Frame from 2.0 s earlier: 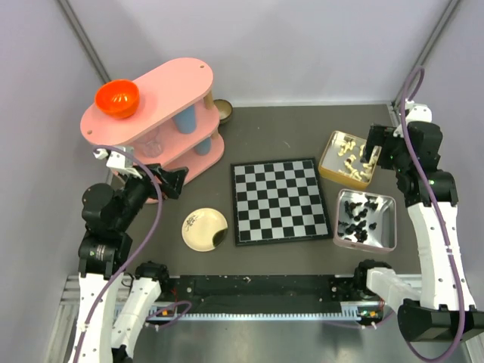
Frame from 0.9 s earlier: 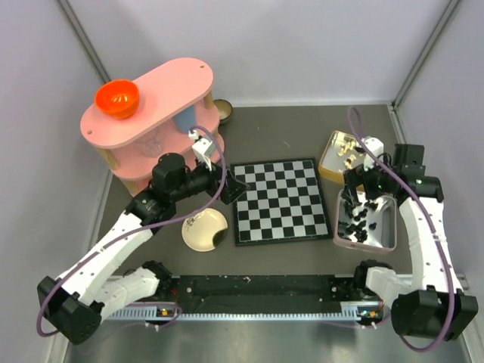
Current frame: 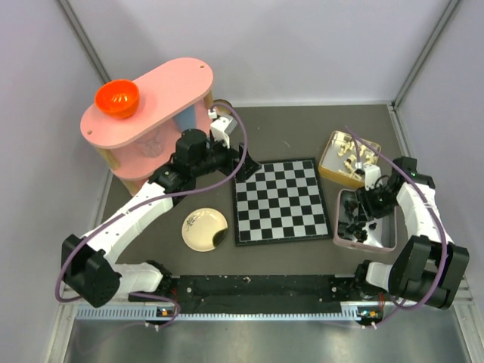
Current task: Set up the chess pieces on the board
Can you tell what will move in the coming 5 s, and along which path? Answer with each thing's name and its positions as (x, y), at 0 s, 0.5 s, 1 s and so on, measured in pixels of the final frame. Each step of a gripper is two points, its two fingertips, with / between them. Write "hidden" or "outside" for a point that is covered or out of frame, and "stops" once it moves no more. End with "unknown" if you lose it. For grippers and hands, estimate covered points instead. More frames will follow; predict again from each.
black chess piece: (361, 225) (361, 225) (361, 225) (348, 221) (328, 216) (306, 215) (282, 222) (276, 225) (278, 228) stops
robot's left gripper: (241, 155)/(260, 165) (240, 154)/(260, 164) (239, 154)/(259, 165) (238, 152)/(259, 163) (225, 142)/(248, 155) (182, 145)/(211, 152) (163, 153)/(194, 156) (161, 157)/(192, 159) stops
robot's right gripper: (359, 220)/(367, 217) (360, 223)/(366, 221) (359, 223)/(362, 222) (365, 219)/(367, 218) (348, 205)/(349, 203) (301, 217)/(302, 215) (275, 219)/(276, 217) (273, 223)/(274, 221) (278, 227)/(278, 225) stops

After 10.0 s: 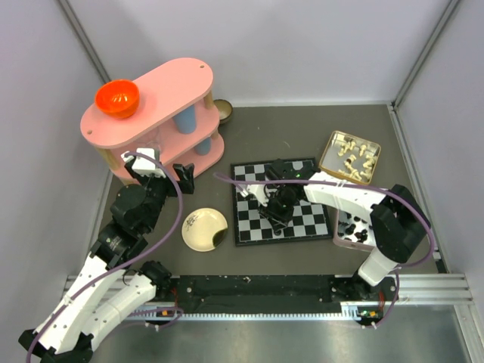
black chess piece: (350, 229) (350, 229) (350, 229) (350, 229) (350, 229) (350, 229) (351, 226) (328, 214) (297, 218) (287, 224) (288, 228)
robot's left gripper: (162, 163)/(192, 164) (163, 163)/(192, 165) (165, 158)/(195, 161) (207, 150)/(232, 159) (225, 153)/(247, 165) (222, 156)/(244, 167) (220, 155)/(242, 166) (212, 153)/(236, 164) (201, 153)/(226, 162) (196, 157)/(222, 165) (196, 158)/(222, 166)
robot's right gripper: (274, 229)/(276, 224) (274, 235)/(278, 222) (272, 209)/(280, 189) (333, 199)/(348, 184) (348, 222)/(360, 214) (349, 227)/(356, 222) (355, 225)/(356, 224) (333, 208)/(334, 207) (295, 216)/(296, 215) (286, 220)/(287, 218) (289, 225)/(290, 223)

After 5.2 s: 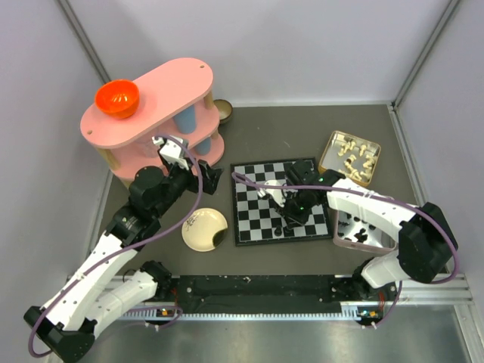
small black chess piece: hidden hidden hidden hidden hidden (365, 212) (365, 212) (365, 212) (365, 212) (365, 211) (354, 208)
robot's left gripper: (196, 159)/(222, 167) (196, 160)/(222, 168) (196, 161)/(222, 168) (196, 161)/(221, 168) (196, 161)/(221, 168) (206, 143)/(231, 153) (237, 162)/(255, 174) (245, 166)/(261, 177) (243, 168)/(259, 179) stops
robot's right gripper: (289, 226)/(289, 224) (290, 227)/(290, 225) (289, 227)/(290, 225) (288, 229)/(289, 225) (287, 234)/(291, 220) (306, 207)/(311, 187) (352, 206)/(364, 199) (362, 211)/(373, 208) (364, 211)/(370, 210) (365, 211)/(368, 211) (363, 200)/(365, 199)

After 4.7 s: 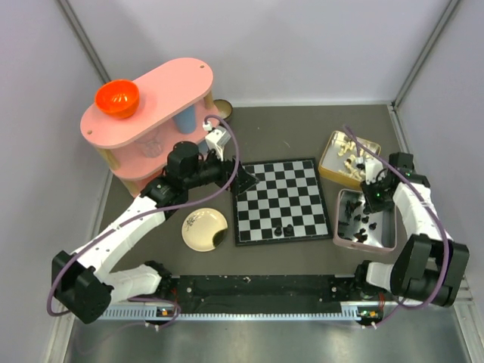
small black chess piece: (367, 210) (341, 206) (328, 221) (322, 227) stops
robot's left gripper: (241, 169)/(258, 179) (238, 168)/(255, 179) (227, 170)/(246, 180) (223, 169)/(243, 179) (222, 170)/(242, 179) (222, 170)/(242, 179) (221, 170)/(242, 179) (229, 159)/(248, 170) (245, 160)/(261, 170) (250, 160)/(265, 173) (250, 161)/(265, 174)
robot's right gripper: (369, 210)/(371, 209) (343, 205)/(345, 203) (326, 227)/(327, 225) (322, 226)/(323, 224) (322, 227)/(324, 225) (322, 228)/(323, 225) (320, 231)/(325, 222) (327, 205)/(335, 194) (357, 207)/(369, 202) (371, 211)/(381, 206) (374, 209)/(383, 203)

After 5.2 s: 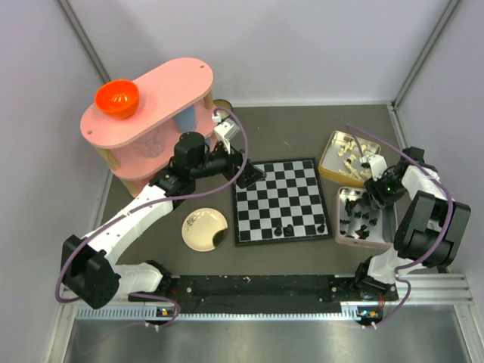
black chess piece: (372, 203) hidden hidden hidden (367, 201) (365, 200) (352, 194) (324, 187) (314, 182) stops
robot's left gripper: (250, 161)/(265, 174) (251, 161)/(266, 173) (251, 161)/(266, 173) (249, 162)/(264, 174) (249, 164)/(264, 175) (250, 166)/(265, 176) (271, 162)/(279, 160) (299, 170)/(306, 159) (300, 177)/(309, 170) (306, 180)/(313, 175) (311, 176)/(311, 176)
robot's right gripper: (374, 207)/(383, 201) (366, 210)/(373, 204) (360, 212)/(367, 207) (365, 205)/(374, 200) (360, 204)/(367, 199) (362, 204)/(366, 202) (357, 194)/(361, 191) (317, 189)/(320, 185) (315, 184)/(318, 181) stops

